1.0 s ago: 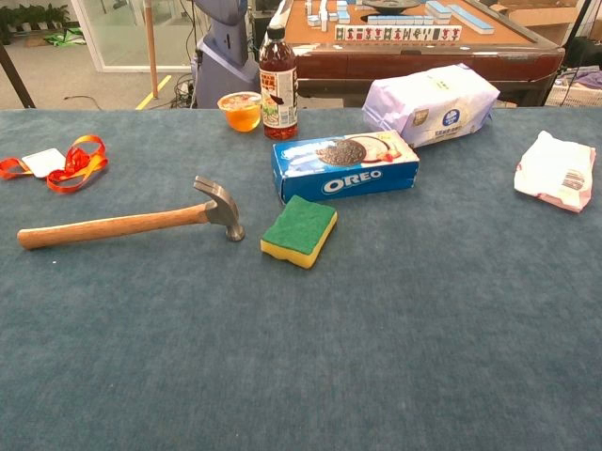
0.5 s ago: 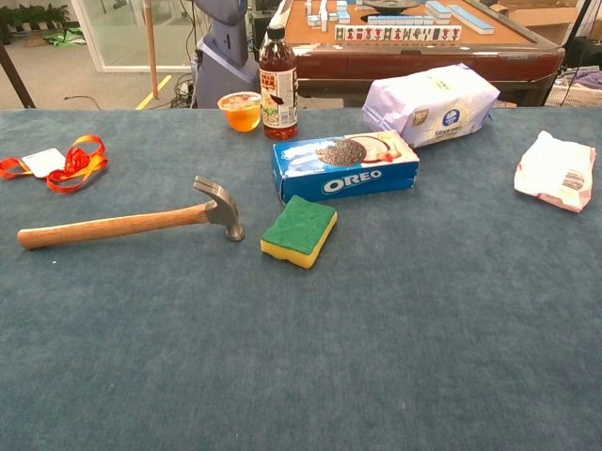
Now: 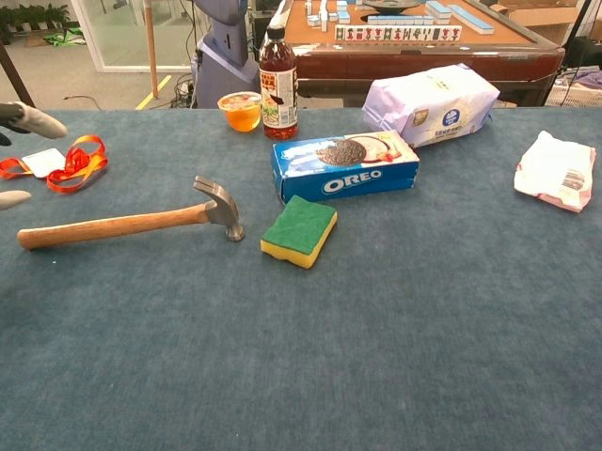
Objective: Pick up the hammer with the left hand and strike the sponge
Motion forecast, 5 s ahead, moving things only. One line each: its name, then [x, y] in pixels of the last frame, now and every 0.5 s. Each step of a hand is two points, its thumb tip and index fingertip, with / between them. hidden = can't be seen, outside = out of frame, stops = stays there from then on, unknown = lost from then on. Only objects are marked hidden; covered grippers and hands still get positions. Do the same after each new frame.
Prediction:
wooden-handled claw hammer: [141, 221] [141, 221] [141, 221] [141, 221] [141, 221] [142, 220] [145, 216] [145, 208] [153, 191] [167, 167] [185, 149]
left five-fingered robot hand: [30, 195]/[66, 133] [107, 214]/[137, 171] [141, 231]/[165, 197] [156, 237]/[172, 212] [163, 230]/[175, 211] [165, 225]/[174, 209] [165, 222]/[174, 206] [165, 215]/[172, 199] [167, 201]/[174, 187] [177, 177]/[186, 163] [194, 159]/[206, 143]

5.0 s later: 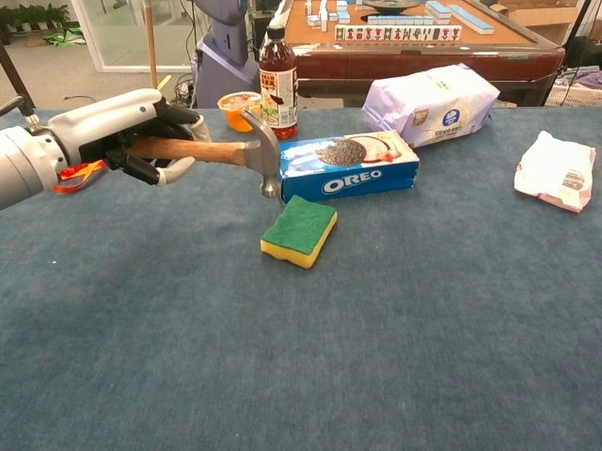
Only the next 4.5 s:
wooden-handled claw hammer: [185, 149] [200, 154] [205, 160] [209, 178] [211, 168] [194, 158] [145, 154] [125, 198] [115, 241] [115, 242]
left five-fingered robot hand: [194, 159]/[206, 143] [216, 165]/[231, 149] [223, 173]/[235, 158] [231, 192]/[243, 177] [233, 180]/[244, 164] [214, 171]/[223, 154] [164, 167]/[171, 149] [136, 183]/[151, 148] [112, 182]/[141, 120] outside

